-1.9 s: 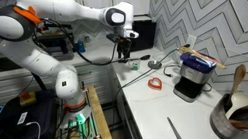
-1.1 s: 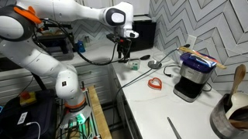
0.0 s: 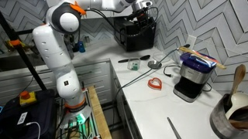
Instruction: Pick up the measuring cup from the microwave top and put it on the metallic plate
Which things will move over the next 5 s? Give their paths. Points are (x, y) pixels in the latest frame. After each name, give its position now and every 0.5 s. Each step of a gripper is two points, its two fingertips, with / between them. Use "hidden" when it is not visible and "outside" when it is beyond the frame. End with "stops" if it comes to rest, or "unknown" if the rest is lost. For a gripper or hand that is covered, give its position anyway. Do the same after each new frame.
gripper: (153, 33)/(144, 36) (157, 26)/(148, 33) (160, 20)/(151, 27) (159, 15)/(152, 22) (159, 15)/(151, 20) (151, 21)/(143, 24) (152, 22)/(144, 27) (152, 25)/(146, 31) (155, 23)/(151, 30) (153, 19)/(150, 27) (153, 19)/(151, 27)

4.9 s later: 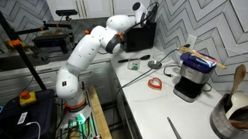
translucent measuring cup: hidden hidden hidden hidden hidden hidden hidden hidden hidden (157, 15) (152, 21)
gripper: (152, 18)/(150, 27) (157, 19)/(156, 27) (157, 17)/(156, 26) (157, 19)/(156, 25) (154, 21)/(154, 23) (155, 19)/(154, 23) (156, 21)/(155, 21) (156, 16)/(156, 16) (161, 7)/(161, 8) (158, 10)/(158, 10) (150, 19)/(150, 19)

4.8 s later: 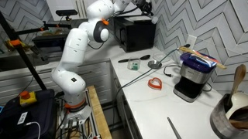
translucent measuring cup: (154, 19) (150, 23) (146, 28) (144, 38) (147, 47) (152, 59) (151, 59) (152, 60) stops
gripper: (154, 15)/(153, 15) (146, 22)/(146, 22) (145, 23)/(145, 23) (142, 33)/(142, 33) (149, 39)/(149, 39) (153, 51)/(153, 51) (152, 52)/(151, 52) (155, 54)/(155, 54) (157, 54)/(157, 54) (156, 54)/(155, 54) (157, 52)/(153, 54)

